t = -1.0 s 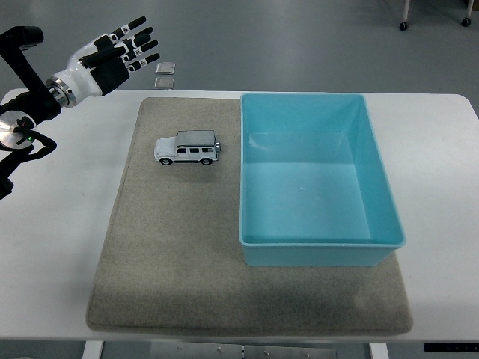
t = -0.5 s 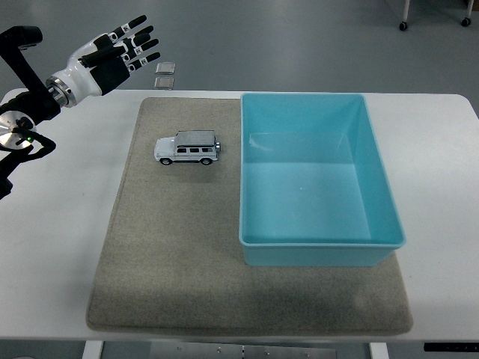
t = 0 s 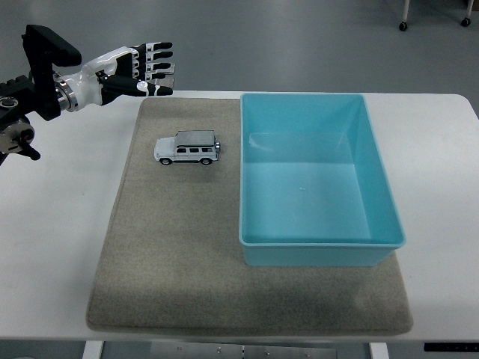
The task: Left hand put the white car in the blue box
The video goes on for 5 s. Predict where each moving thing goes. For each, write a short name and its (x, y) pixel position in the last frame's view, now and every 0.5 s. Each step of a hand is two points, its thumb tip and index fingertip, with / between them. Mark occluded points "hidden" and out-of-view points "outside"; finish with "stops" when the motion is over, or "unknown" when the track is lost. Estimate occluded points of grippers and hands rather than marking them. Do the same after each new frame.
white toy car: (188, 148) (188, 148) (188, 148) (188, 148) (187, 149) (177, 129) (187, 81) (270, 101) (306, 156) (319, 179) (320, 179)
left robot hand: (171, 91)/(171, 45) (175, 138)/(194, 84) (180, 168)/(211, 121) (182, 166)/(212, 128) (186, 160)/(204, 132) (176, 140)/(195, 112) (184, 95)/(204, 62) (262, 114)/(289, 81) (299, 166)/(326, 138) (298, 175)/(345, 123) (278, 81)/(286, 16)

